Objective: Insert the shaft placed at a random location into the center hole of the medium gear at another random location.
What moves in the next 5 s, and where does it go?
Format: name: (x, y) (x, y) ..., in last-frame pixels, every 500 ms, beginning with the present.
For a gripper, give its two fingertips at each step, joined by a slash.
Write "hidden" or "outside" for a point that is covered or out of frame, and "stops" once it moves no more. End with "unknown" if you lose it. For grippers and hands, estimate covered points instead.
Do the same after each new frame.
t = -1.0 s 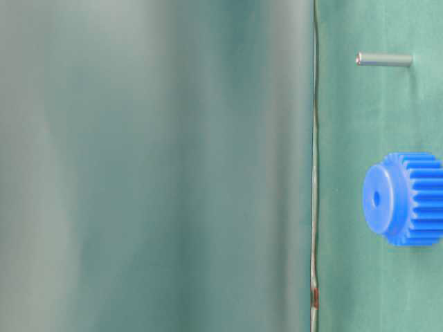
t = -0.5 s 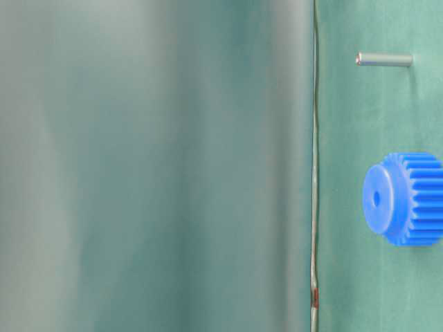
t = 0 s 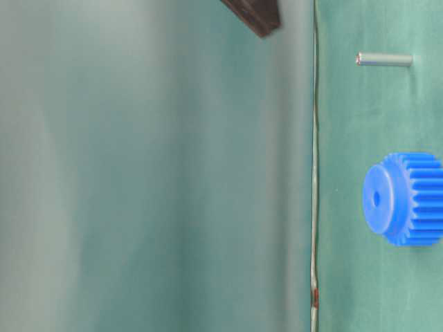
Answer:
silver metal shaft: (384, 59) (384, 59) (384, 59) (385, 61) (360, 80) (328, 104) (304, 143) (308, 193) (334, 199) (343, 203) (327, 198)
black robot gripper: (277, 28)/(264, 36) (353, 56)/(334, 54) (371, 65)/(353, 62) (369, 66)/(361, 64) (341, 86)/(336, 83) (308, 109)/(304, 107) (283, 149)/(280, 146) (286, 199)/(283, 196) (312, 206)/(309, 203) (321, 212)/(317, 209) (305, 206)/(301, 203)

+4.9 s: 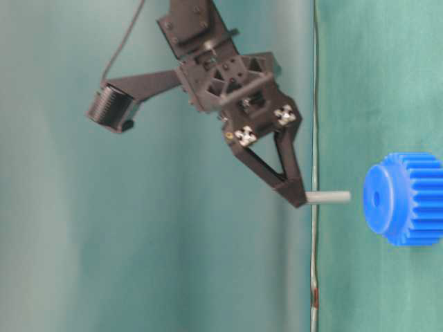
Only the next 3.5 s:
silver metal shaft: (323, 198) (342, 198) (345, 199) (349, 201) hidden hidden hidden (397, 197)
black robot gripper: (301, 205)/(298, 203) (319, 206)/(315, 203) (323, 208)/(319, 205) (326, 209)/(323, 206) (342, 208)/(338, 204) (360, 205)/(357, 202) (371, 205)/(365, 199) (372, 208)/(359, 195)

